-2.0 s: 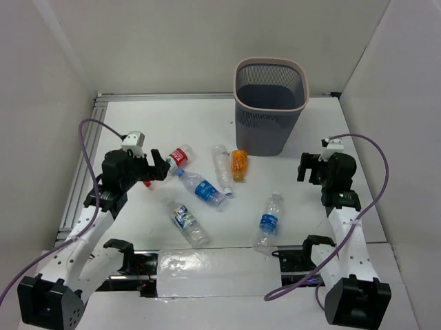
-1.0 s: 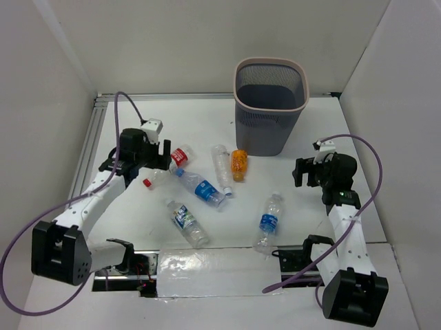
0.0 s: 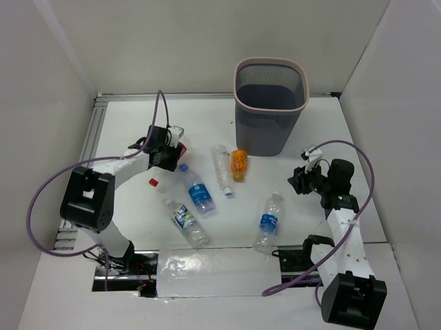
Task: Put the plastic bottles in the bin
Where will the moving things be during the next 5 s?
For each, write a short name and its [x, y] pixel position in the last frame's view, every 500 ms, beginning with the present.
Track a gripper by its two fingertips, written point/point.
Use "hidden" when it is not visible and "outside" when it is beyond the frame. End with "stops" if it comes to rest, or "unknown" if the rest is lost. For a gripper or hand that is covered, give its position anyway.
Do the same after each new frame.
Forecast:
red-label bottle with red cap: [171, 159] [188, 101] [235, 52] [261, 71] [266, 114] [258, 124] stops
blue-label bottle with white cap: [269, 223] [269, 223] [268, 223] [263, 221] [258, 220] [249, 218] [246, 218] [247, 219] [219, 178] [226, 68] [253, 77]
robot's left gripper: [164, 161]/[176, 166] [183, 105]/[196, 111] [239, 50]/[249, 53] [257, 65]/[273, 66] [233, 57]/[253, 59] [161, 151]/[182, 144] [164, 194]/[183, 182] [167, 217]/[187, 207] [173, 220]/[194, 212] [172, 220]/[193, 212] [176, 216]/[197, 210]
robot's right gripper: [288, 179]/[296, 174] [279, 198]/[286, 185] [275, 205]/[280, 185] [275, 210]/[278, 186] [275, 216]/[269, 193] [265, 216]/[253, 195] [253, 219]/[239, 204] [253, 219]/[242, 208] [225, 184]/[220, 166] [220, 81]/[232, 61] [253, 81]/[273, 65]

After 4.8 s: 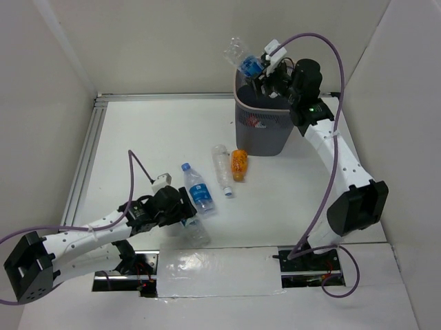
blue-label bottle with white cap: [249, 64] [261, 101] [267, 117] [267, 117] [267, 117] [267, 117] [269, 119] stops
bottle with green and blue label: [189, 222] [188, 221] [183, 212] [207, 140] [238, 83] [259, 78] [265, 104] [269, 105] [260, 107] stops
robot's left gripper: [175, 217]/[195, 210] [177, 218]/[197, 212] [176, 212]/[190, 209] [191, 141]/[207, 140] [238, 61]/[253, 60] [249, 65]/[267, 62] [241, 58]/[264, 57] [181, 126]/[204, 125] [171, 177]/[192, 171] [173, 179]/[194, 172] [177, 182]/[197, 175]
robot's right gripper: [246, 78]/[262, 63] [261, 79]/[280, 64] [268, 100]/[270, 97] [272, 126]/[274, 122] [271, 167]/[278, 149] [268, 184]/[277, 163] [262, 186]/[269, 174] [252, 194]/[255, 172] [250, 179]/[248, 157] [243, 177]/[246, 164] [246, 184]/[255, 166]

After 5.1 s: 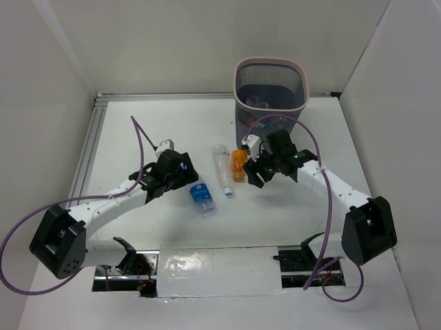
small orange bottle: [239, 165] [239, 165] [239, 165] [239, 165] [239, 165] [239, 165] [237, 164] [228, 166] [222, 142] [237, 87] [251, 110]
clear unlabelled bottle: [223, 170] [223, 170] [223, 170] [223, 170] [222, 170] [220, 171] [216, 172] [212, 175] [215, 172] [219, 169] [219, 169]
robot's left gripper: [177, 182]/[197, 175] [176, 182]/[196, 175] [172, 188]/[191, 180] [170, 190]/[190, 182] [170, 190]/[190, 182] [170, 191]/[190, 183] [169, 193]/[188, 185] [170, 193]/[189, 185] [173, 194]/[193, 186] [181, 191]/[201, 185] [185, 190]/[205, 185]
robot's right gripper: [248, 183]/[257, 170] [242, 189]/[261, 181] [240, 175]/[259, 172] [233, 163]/[253, 161] [231, 165]/[250, 164] [231, 167]/[248, 165] [234, 173]/[246, 171] [230, 177]/[238, 173] [227, 155]/[234, 147] [238, 101]/[249, 92] [271, 94]/[292, 82]

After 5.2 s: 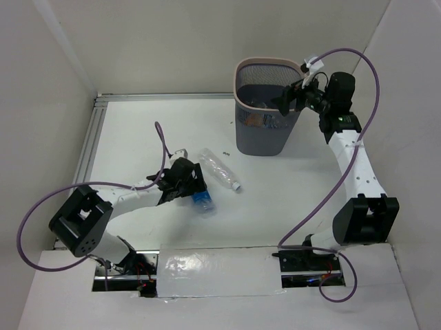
blue-label bottle with blue cap: [198, 190] [195, 182] [210, 115] [253, 66] [269, 91] [274, 99] stops
clear unlabelled bottle: [219, 169] [216, 171] [214, 174] [216, 171] [215, 172] [215, 172] [212, 158] [202, 111] [258, 61] [253, 99] [254, 100]
robot's left gripper: [186, 190]/[205, 185] [190, 186]/[201, 184] [205, 111]/[217, 109] [249, 62]/[261, 61] [243, 66]/[266, 65] [149, 100]/[174, 97] [142, 179]/[164, 171] [150, 188]/[171, 181] [164, 184]/[185, 181] [173, 176]/[194, 175] [181, 172]/[201, 172]
robot's right gripper: [271, 99]/[290, 85] [270, 120]/[281, 101] [262, 148]/[263, 144] [253, 183]/[258, 160] [238, 192]/[242, 173] [211, 181]/[222, 164] [211, 179]/[216, 171] [198, 124]/[203, 114] [251, 69]/[262, 61] [261, 81]/[281, 70] [282, 114]/[306, 105]

